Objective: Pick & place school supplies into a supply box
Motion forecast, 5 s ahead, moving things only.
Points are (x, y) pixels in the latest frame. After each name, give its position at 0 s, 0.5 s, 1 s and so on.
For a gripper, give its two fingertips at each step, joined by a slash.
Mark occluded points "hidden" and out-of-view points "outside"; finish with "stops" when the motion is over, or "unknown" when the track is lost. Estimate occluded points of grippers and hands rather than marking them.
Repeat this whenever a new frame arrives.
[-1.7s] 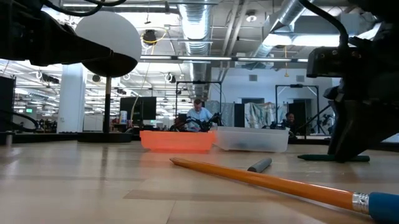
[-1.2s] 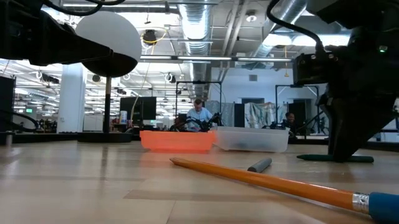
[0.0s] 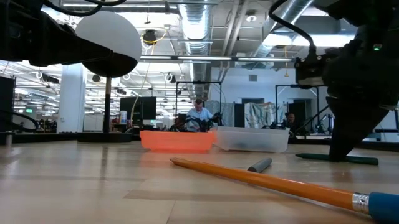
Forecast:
dark green crayon: (337, 159) (308, 143) (279, 127) (255, 120) (252, 145) stops
orange pencil with blue eraser: (294, 187) (294, 187) (294, 187) (294, 187) (294, 187) (294, 187) (294, 187) (294, 195) (292, 202) (289, 200) (288, 194)
robot's left gripper: (112, 53)/(109, 52) (112, 53)/(109, 52) (112, 53)/(109, 52) (112, 54)/(109, 53) (112, 58)/(109, 57) (104, 39)/(84, 31) (199, 73)/(190, 73) (246, 154)/(237, 165) (240, 161)/(230, 171) (224, 177)/(213, 184) (204, 187)/(197, 191)
robot's right gripper: (344, 168)/(344, 168) (331, 158)/(331, 158) (288, 122)/(288, 122) (251, 116)/(251, 116) (249, 118)/(253, 118) (258, 102)/(262, 100) (319, 85)/(315, 81) (368, 74)/(361, 70) (373, 71)/(366, 68) stops

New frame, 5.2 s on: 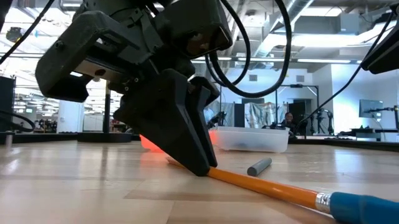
orange pencil with blue eraser: (287, 192) (258, 186) (229, 179) (226, 179) (223, 179) (223, 179) (223, 179) (201, 172) (167, 167) (159, 166) (158, 167)
robot's left gripper: (194, 192)/(188, 196) (166, 202)/(158, 208) (134, 196)/(124, 201) (153, 171)/(142, 175) (183, 151)/(173, 154) (204, 152)/(185, 160) (172, 171)/(156, 179) (144, 181)/(144, 181) (93, 193)/(90, 194) (137, 164)/(121, 168) (140, 180)/(124, 187)
robot's right gripper: (371, 71)/(364, 69) (372, 71)/(364, 69) (372, 71)/(364, 69) (372, 71)/(364, 69) (357, 74)/(352, 72) (358, 75)/(352, 72) (358, 74)/(352, 72) (358, 75)/(352, 72) (360, 77)/(354, 74) stops

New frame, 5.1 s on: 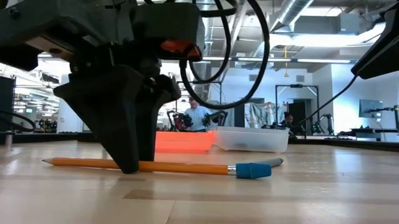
dark green crayon: (252, 146) (252, 146) (252, 146) (252, 146) (252, 146) (252, 146) (251, 146) (247, 146) (244, 146) stops
orange pencil with blue eraser: (158, 167) (156, 165) (138, 163) (132, 163) (195, 106) (239, 86) (254, 94) (248, 114) (242, 133) (241, 139) (241, 139)
gray crayon: (263, 164) (263, 163) (255, 160) (247, 159) stops
clear plastic supply box: (251, 139) (251, 139) (251, 139) (251, 139) (251, 139) (251, 139) (251, 139) (247, 139) (243, 139) stops
orange box lid: (178, 141) (178, 141) (178, 141) (178, 141) (178, 141) (178, 141) (177, 141) (173, 141) (170, 141) stops
robot's left gripper: (137, 181)/(122, 187) (117, 181)/(116, 182) (89, 184)/(88, 184) (95, 173)/(94, 173) (182, 104)/(181, 105) (233, 92)/(233, 92) (255, 97)/(255, 97) (247, 118)/(247, 118) (234, 123)/(238, 123) (241, 119)/(248, 118) (264, 123)/(270, 121)
robot's right gripper: (361, 77)/(354, 74) (361, 77)/(354, 74) (361, 76)/(354, 74) (361, 76)/(354, 74) (361, 76)/(354, 74) (361, 77)/(354, 74) (361, 79)/(355, 75) (368, 78)/(360, 74) (368, 78)/(360, 74) (364, 78)/(357, 74) (350, 81)/(345, 77)

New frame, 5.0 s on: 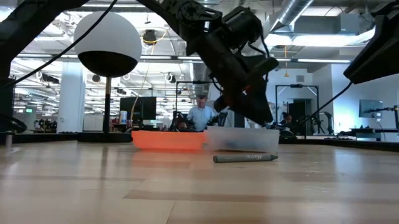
robot's left gripper: (264, 123)/(270, 121) (260, 124)/(266, 122) (259, 131)/(264, 130) (247, 133)/(252, 133) (249, 130)/(254, 129) (236, 120)/(242, 121) (235, 126)/(240, 127) (217, 94)/(220, 96) (202, 42)/(203, 45) (160, 42)/(160, 45) (184, 41)/(182, 40)
robot's right gripper: (350, 81)/(345, 77) (350, 86)/(345, 81) (350, 86)/(345, 81) (350, 86)/(346, 81) (351, 86)/(346, 81) (353, 88)/(348, 84) (353, 89)/(348, 84) (358, 94)/(352, 89) (333, 88)/(327, 84) (287, 83)/(284, 79) (260, 85)/(256, 82)

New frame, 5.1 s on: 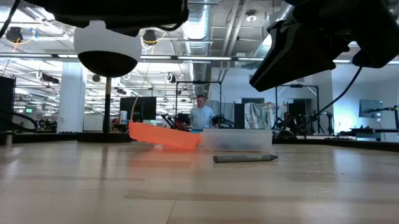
gray crayon: (246, 159) (246, 159) (246, 159) (246, 159) (246, 158) (246, 158) (251, 158) (256, 158) (241, 144) (208, 113) (219, 119)
robot's left gripper: (191, 18)/(187, 13) (134, 28)/(126, 22) (131, 39)/(127, 34) stops
robot's right gripper: (257, 87)/(253, 84) (245, 84)/(239, 83) (235, 131)/(230, 126) (240, 143)/(233, 139) (245, 148)/(239, 145) (253, 154)/(249, 153) (261, 158)/(261, 158) (264, 158)/(264, 158) (248, 141)/(248, 141) (215, 112)/(215, 112) (225, 112)/(225, 112)

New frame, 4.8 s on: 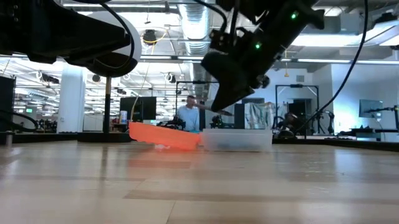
gray crayon: (214, 110) (229, 136) (234, 145) stops
robot's left gripper: (129, 37)/(124, 33) (130, 40)/(127, 37) (133, 44)/(130, 43) (128, 67)/(130, 66) (144, 81)/(147, 80) (160, 62)/(163, 61) (163, 46)/(166, 45) (148, 66)/(151, 68) (137, 97)/(139, 99) (128, 113)/(131, 114) (128, 120)/(131, 122)
robot's right gripper: (214, 107)/(214, 107) (232, 117)/(233, 117) (236, 120)/(240, 119) (242, 98)/(246, 95) (285, 87)/(286, 83) (306, 33)/(305, 30) outside (315, 38)/(315, 40) (302, 65)/(302, 66) (289, 84)/(290, 85) (274, 98)/(275, 100)

